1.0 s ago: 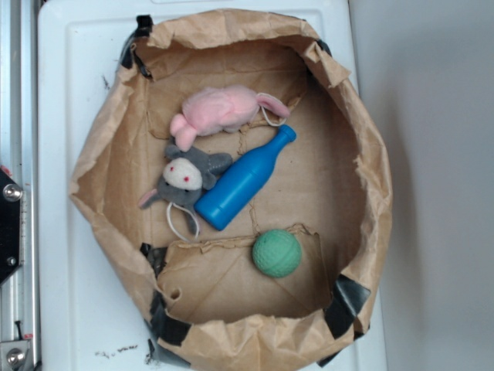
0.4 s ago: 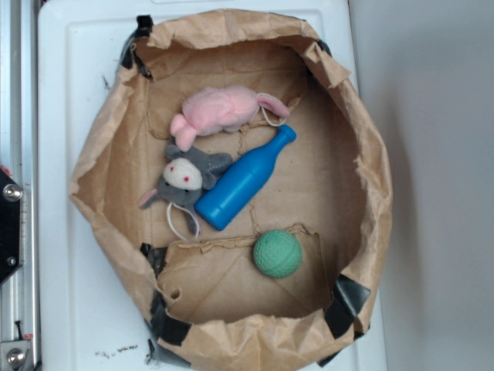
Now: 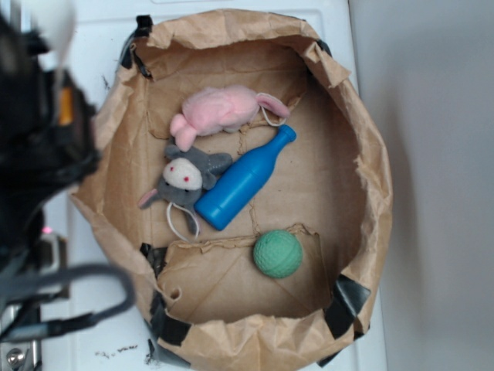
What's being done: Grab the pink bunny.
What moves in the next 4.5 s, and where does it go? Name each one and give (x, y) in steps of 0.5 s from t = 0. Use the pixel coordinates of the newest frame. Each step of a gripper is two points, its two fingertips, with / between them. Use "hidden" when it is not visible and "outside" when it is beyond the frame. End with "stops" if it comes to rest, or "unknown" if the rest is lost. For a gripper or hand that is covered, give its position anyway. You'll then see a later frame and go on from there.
pink plush bunny: (222, 112) (222, 112) (222, 112) (222, 112) (222, 112) (222, 112) (222, 112) (221, 113) (218, 116) (201, 133)
gray plush donkey: (186, 180) (186, 180) (186, 180) (186, 180) (186, 180) (186, 180) (186, 180) (186, 181) (184, 186) (172, 195)
blue plastic bottle: (242, 181) (242, 181) (242, 181) (242, 181) (242, 181) (242, 181) (242, 181) (244, 183) (256, 193) (256, 192)
black robot gripper: (37, 259)/(46, 131) (175, 196)/(176, 75) (217, 169)/(223, 60) (217, 167)/(220, 66) (217, 172)/(218, 79) (212, 172)/(214, 83) (214, 158)/(216, 73) (233, 145)/(227, 70) (228, 158)/(215, 89) (210, 158)/(199, 116)

